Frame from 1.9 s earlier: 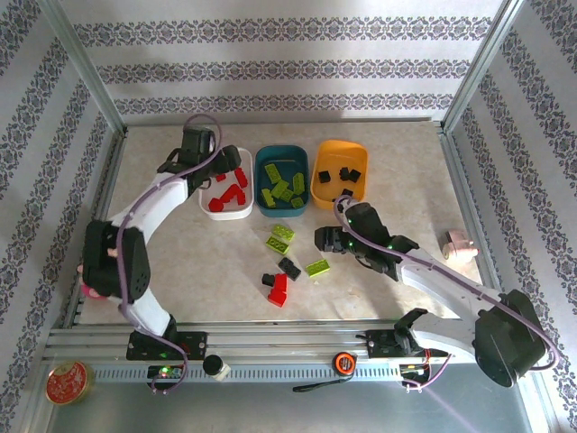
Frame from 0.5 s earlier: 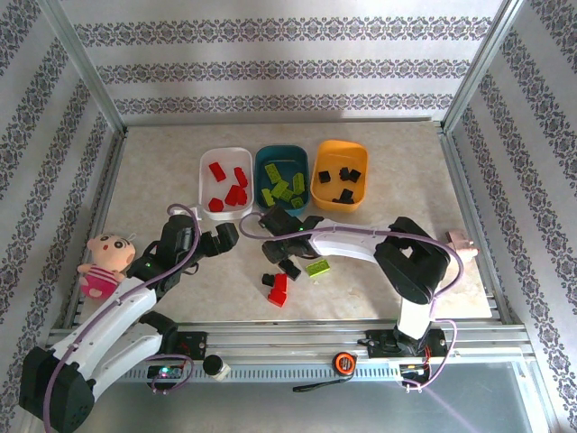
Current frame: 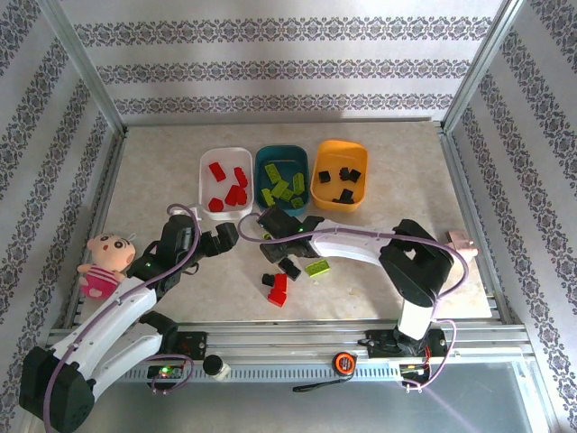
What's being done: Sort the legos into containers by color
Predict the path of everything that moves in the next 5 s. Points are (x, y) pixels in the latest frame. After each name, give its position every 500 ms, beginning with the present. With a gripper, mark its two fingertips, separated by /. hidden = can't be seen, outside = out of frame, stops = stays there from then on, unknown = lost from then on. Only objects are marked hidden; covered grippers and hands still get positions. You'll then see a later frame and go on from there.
green lego brick: (277, 244) hidden hidden (273, 179) (275, 186) (275, 186) (275, 186) (275, 186) (275, 186) hidden hidden
green lego brick: hidden hidden hidden (283, 232) (283, 232) (283, 232) hidden hidden (278, 230) hidden (283, 201)
robot's left gripper: (207, 237)/(234, 230) (206, 237)/(234, 230) (206, 237)/(234, 230) (208, 241)/(235, 234) (209, 249)/(235, 241) (210, 249)/(235, 241) (210, 249)/(235, 241) (210, 249)/(235, 241) (210, 249)/(235, 241) (211, 249)/(237, 241) (237, 243)/(263, 243)
robot's right gripper: (270, 249)/(285, 238) (269, 251)/(282, 242) (268, 236)/(274, 231) (271, 187)/(279, 185) (278, 189)/(298, 185) (281, 239)/(302, 228) (277, 238)/(295, 224) (277, 237)/(283, 232) (273, 227)/(278, 223) (273, 181)/(284, 179) (287, 182)/(311, 181)

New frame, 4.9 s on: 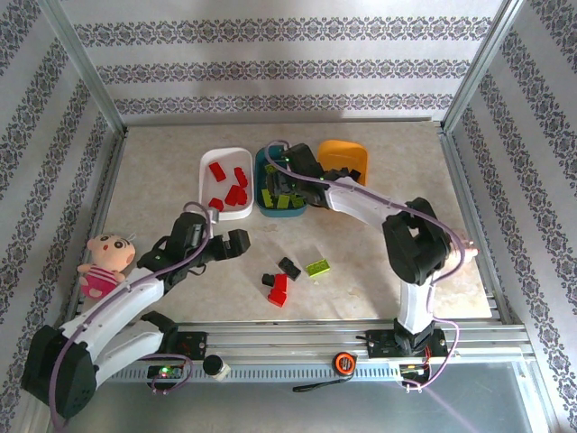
green lego brick: (317, 268) (317, 268) hidden hidden (256, 186) (240, 189) (219, 193) stops
robot's left gripper: (222, 244)/(248, 239) (289, 246)/(312, 261) (306, 262)/(322, 281) (317, 269)/(323, 278) (287, 224)/(294, 228) (214, 183)/(222, 181) (211, 175)/(233, 166) (209, 205)/(235, 196) (205, 221)/(231, 211) (205, 224)/(231, 215) (206, 225)/(231, 216)
robot's right gripper: (274, 181)/(297, 178) (334, 197)/(358, 201) (357, 198)/(380, 206) (358, 197)/(381, 205) (350, 200)/(373, 206) (332, 212)/(356, 214) (296, 260)/(318, 251) (289, 268)/(309, 258) (302, 253)/(324, 245) (303, 259)/(324, 253) (312, 247)/(321, 245)

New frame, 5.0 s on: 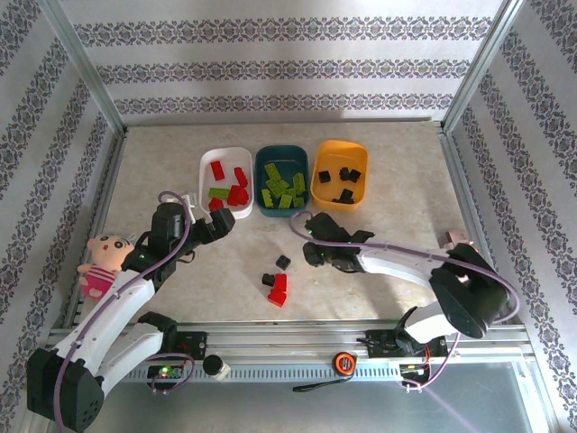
black lego brick: (283, 262) (283, 262) (283, 262) (283, 262) hidden hidden hidden hidden (331, 194) hidden hidden
robot's left gripper: (206, 225)/(231, 216) (212, 238)/(236, 228) (218, 242)/(241, 234) (219, 242)/(243, 234) (219, 243)/(243, 235) (220, 244)/(244, 236) (230, 248)/(255, 244) (234, 251)/(260, 250) (245, 267)/(271, 271) (256, 276)/(274, 282) (249, 273)/(268, 279)
robot's right gripper: (310, 252)/(319, 249) (330, 180)/(339, 181) (327, 168)/(349, 171) (297, 222)/(321, 218) (276, 261)/(297, 253) (276, 265)/(292, 257) (297, 240)/(305, 237) (337, 181)/(345, 182) (327, 182)/(348, 183) (317, 208)/(339, 206) (314, 214)/(336, 211)

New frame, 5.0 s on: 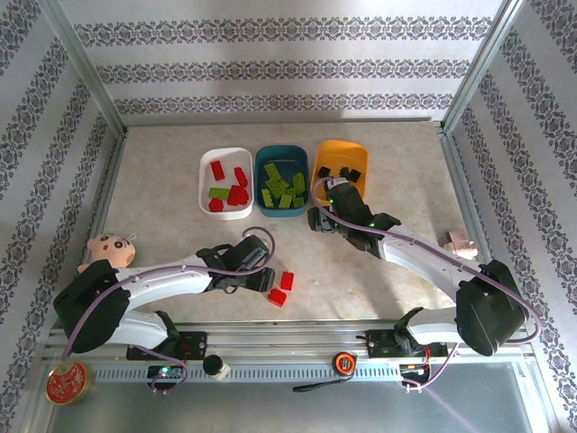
robot's left gripper: (249, 273)/(268, 279) (260, 276)/(269, 279) (295, 224)/(303, 226) (328, 178)/(339, 180) (317, 177)/(339, 178) (247, 201)/(271, 198) (224, 235)/(249, 233) (224, 239)/(250, 237) (224, 239)/(249, 237) (211, 236)/(238, 234) (209, 239)/(236, 237)
robot's right gripper: (314, 214)/(336, 211) (318, 219)/(341, 217) (340, 227)/(363, 228) (344, 236)/(367, 237) (336, 243)/(360, 242) (295, 266)/(315, 259) (280, 281)/(298, 271) (289, 275)/(311, 264) (292, 280)/(307, 272) (273, 250)/(284, 244) (229, 193)/(240, 189)

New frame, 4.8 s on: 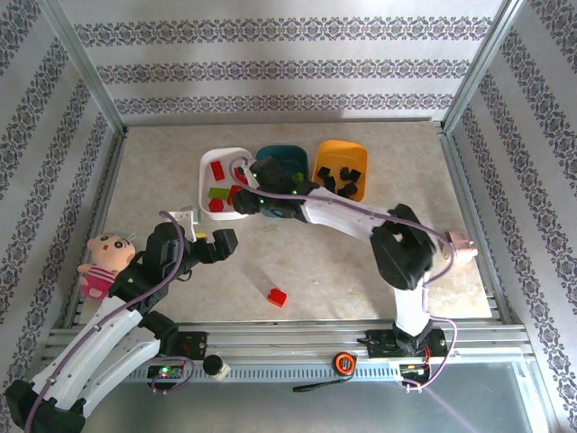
red lego brick: (277, 297) (277, 297) (277, 297) hidden hidden hidden (234, 195) stops
robot's left gripper: (207, 236)/(234, 234) (217, 246)/(242, 244) (254, 274)/(279, 285) (271, 291)/(286, 303) (268, 270)/(280, 276) (228, 188)/(240, 186) (212, 180)/(239, 172) (188, 177)/(218, 168) (168, 192)/(200, 191) (170, 199)/(201, 199) (165, 201)/(196, 199)
robot's right gripper: (237, 201)/(247, 196) (222, 183)/(241, 179) (265, 187)/(285, 185) (282, 196)/(303, 194) (291, 200)/(312, 199) (301, 210)/(322, 209) (318, 207)/(344, 207) (336, 200)/(368, 203) (344, 200)/(377, 203) (356, 196)/(389, 203) (390, 192)/(423, 199)

